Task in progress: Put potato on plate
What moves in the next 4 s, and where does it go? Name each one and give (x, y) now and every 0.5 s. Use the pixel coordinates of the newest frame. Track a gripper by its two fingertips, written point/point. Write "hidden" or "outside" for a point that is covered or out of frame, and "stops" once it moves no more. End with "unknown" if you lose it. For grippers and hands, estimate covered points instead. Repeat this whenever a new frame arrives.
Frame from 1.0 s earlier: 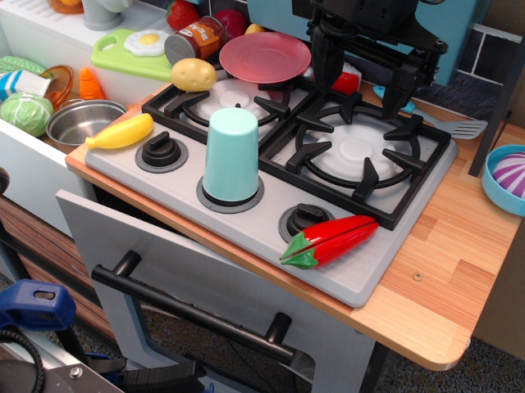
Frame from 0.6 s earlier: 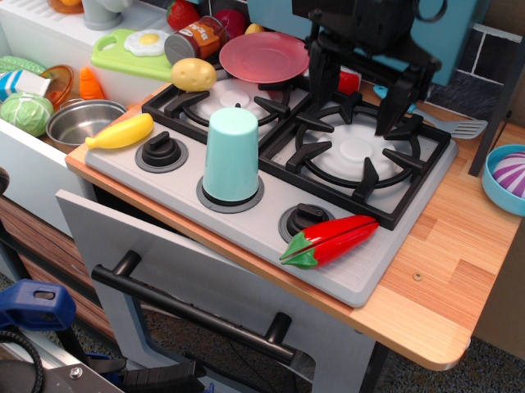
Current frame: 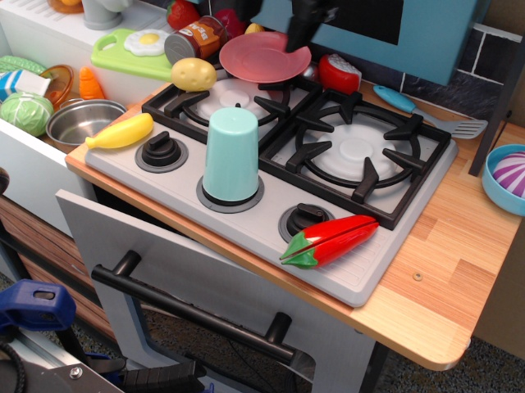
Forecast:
yellow toy potato: (194, 75) (194, 75) (194, 75) (195, 76) (187, 76) (185, 76) (189, 78) (196, 45) (249, 2)
black robot gripper: (244, 20)/(290, 52) (195, 13)/(228, 44) (173, 45)/(202, 79) (169, 63)/(198, 96) (172, 61)/(197, 90) (175, 63)/(203, 92) (171, 82)/(199, 109) (174, 55)/(198, 80) (226, 12)/(247, 35)

